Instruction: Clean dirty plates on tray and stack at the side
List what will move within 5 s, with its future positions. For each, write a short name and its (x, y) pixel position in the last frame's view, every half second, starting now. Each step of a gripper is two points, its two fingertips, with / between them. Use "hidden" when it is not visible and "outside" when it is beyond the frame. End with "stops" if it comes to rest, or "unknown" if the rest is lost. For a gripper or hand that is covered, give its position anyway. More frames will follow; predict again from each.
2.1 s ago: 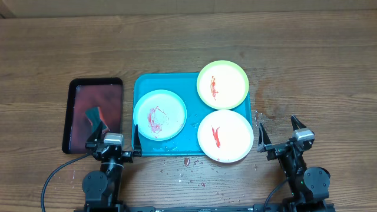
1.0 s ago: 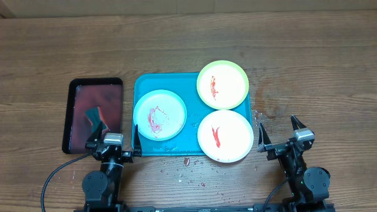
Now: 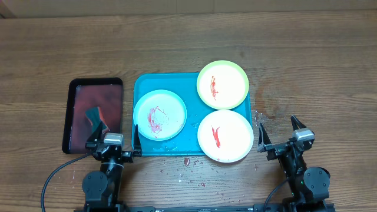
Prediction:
robot's left gripper: (103, 122)/(136, 125) (103, 122)/(136, 125) (107, 122)/(139, 127) (100, 109)/(136, 117) (100, 95)/(135, 100) (112, 85)/(143, 87) (91, 88)/(125, 83) (74, 90)/(107, 81) (83, 96)/(108, 90) (89, 110)/(103, 106) (79, 121)/(94, 113)
robot's right gripper: (259, 124)/(290, 118) (259, 123)/(291, 117) (259, 124)/(291, 118) (267, 114)/(304, 106) (254, 96)/(289, 86) (228, 79)/(248, 74) (189, 92)/(205, 92) (184, 108)/(194, 107) (187, 110)/(190, 110) stops

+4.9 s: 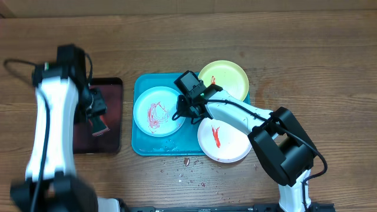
light blue plate: (160, 112) (160, 112) (160, 112) (160, 111) (160, 111) (162, 110) (162, 110) (162, 110) (162, 108) (164, 106) (165, 105)
green and pink sponge: (97, 121) (97, 121) (97, 122) (97, 123) (111, 115) (139, 113) (161, 115) (167, 115) (165, 114) (172, 114) (169, 109)
robot's left gripper: (85, 119)/(99, 113) (83, 121)/(93, 117) (93, 124)/(102, 121) (97, 124)/(97, 124) (111, 102)/(111, 102) (148, 107)/(148, 107) (157, 114)/(157, 114) (171, 111)/(171, 111) (153, 111)/(153, 111) (177, 114)/(178, 114) (152, 100)/(152, 100)

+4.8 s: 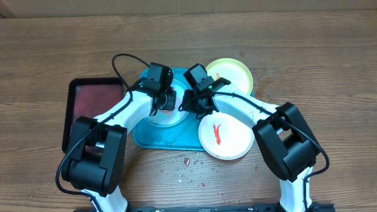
light blue plate: (166, 102) (164, 110) (163, 113) (162, 117) (161, 117) (162, 113) (162, 113) (162, 113) (161, 116) (161, 117) (160, 111)
green and pink sponge: (168, 104) (172, 117) (171, 113) (159, 115) (170, 122) (157, 115) (163, 121) (167, 108) (163, 112) (156, 108) (112, 80)
robot's left gripper: (162, 99)/(163, 99) (158, 113)/(158, 113) (174, 108)/(175, 108) (150, 117)/(150, 117) (174, 131)/(175, 131) (157, 111)/(157, 111) (160, 124)/(160, 124) (170, 104)/(170, 104) (153, 118)/(153, 118) (157, 108)/(157, 108) (108, 80)/(108, 79)
robot's right gripper: (191, 109)/(191, 109) (190, 116)/(190, 116) (190, 116)/(190, 117) (189, 118)/(189, 118) (189, 119)/(189, 119) (189, 118)/(189, 118) (189, 118)/(189, 118) (189, 118)/(189, 118) (189, 119)/(189, 119) (185, 117)/(189, 118) (189, 117)/(189, 117)

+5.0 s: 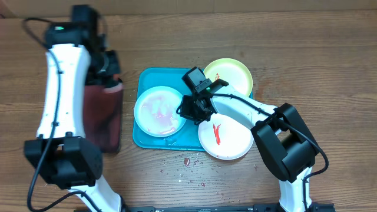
light blue plate: (160, 111) (154, 98) (134, 94) (110, 91) (92, 87) (86, 76) (83, 68) (109, 67) (151, 73) (177, 93) (173, 97)
green and pink sponge: (112, 80) (76, 91) (62, 95) (53, 96) (48, 96) (48, 95) (48, 95) (55, 91) (76, 83) (123, 76) (133, 83)
robot's left gripper: (108, 80)/(108, 79) (68, 91)/(69, 91) (59, 91)/(59, 91) (46, 95)/(46, 95) (45, 93)/(45, 92) (44, 92)/(44, 92) (45, 92)/(45, 92) (47, 91)/(47, 91) (72, 77)/(73, 77) (128, 70)/(128, 70) (137, 82)/(137, 82)
robot's right gripper: (189, 117)/(189, 117) (185, 100)/(185, 100) (162, 87)/(162, 87) (146, 79)/(146, 79) (129, 83)/(129, 83) (124, 69)/(124, 69) (121, 62)/(121, 62) (137, 71)/(137, 71) (191, 71)/(191, 71) (201, 105)/(201, 105) (189, 101)/(199, 102)

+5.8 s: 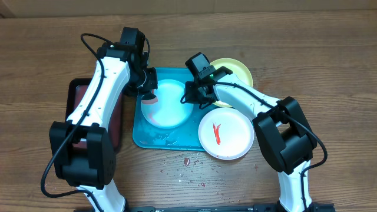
light blue plate: (167, 104) (166, 102) (166, 103) (168, 103) (169, 104) (170, 104) (169, 104) (168, 107) (167, 109) (167, 110) (168, 96)
green and pink sponge: (149, 94) (149, 93) (150, 106) (160, 112) (168, 113) (174, 115) (167, 105) (157, 112) (168, 112) (117, 58) (67, 62)
robot's left gripper: (149, 91)/(149, 91) (150, 88)/(150, 88) (146, 106)/(146, 106) (162, 118)/(162, 118) (151, 102)/(151, 102) (169, 122)/(169, 122) (170, 102)/(170, 102) (151, 109)/(151, 109) (168, 116)/(168, 116) (114, 58)/(114, 58) (66, 63)/(66, 63)
robot's right gripper: (194, 99)/(195, 99) (193, 111)/(193, 111) (193, 112)/(193, 112) (195, 112)/(195, 112) (196, 110)/(196, 110) (197, 111)/(197, 111) (196, 112)/(196, 112) (194, 113)/(194, 113) (194, 114)/(194, 114) (195, 112)/(195, 112) (191, 93)/(191, 93)

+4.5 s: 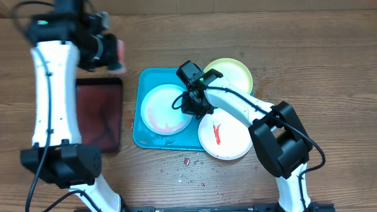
light blue plate: (167, 110) (168, 96) (142, 95) (115, 93) (89, 92) (88, 78) (108, 67) (158, 60) (204, 74) (248, 92) (284, 107)
green and pink sponge: (117, 58) (67, 62) (57, 65) (48, 68) (39, 71) (40, 72) (51, 69) (78, 61) (99, 61) (117, 62) (132, 64)
robot's left gripper: (114, 58)/(114, 58) (66, 63)/(66, 63) (64, 65)/(64, 65) (50, 65)/(50, 65) (37, 71)/(38, 70) (38, 71)/(38, 71) (40, 71)/(40, 71) (72, 63)/(72, 63) (128, 60)/(128, 60) (132, 58)/(132, 58) (132, 58)/(132, 58)
robot's right gripper: (195, 112)/(195, 112) (191, 93)/(191, 93) (158, 82)/(158, 82) (131, 88)/(131, 88) (120, 80)/(121, 80) (119, 66)/(119, 66) (132, 75)/(132, 75) (178, 64)/(178, 64) (292, 73)/(292, 73) (311, 116)/(311, 116) (299, 131)/(304, 136)

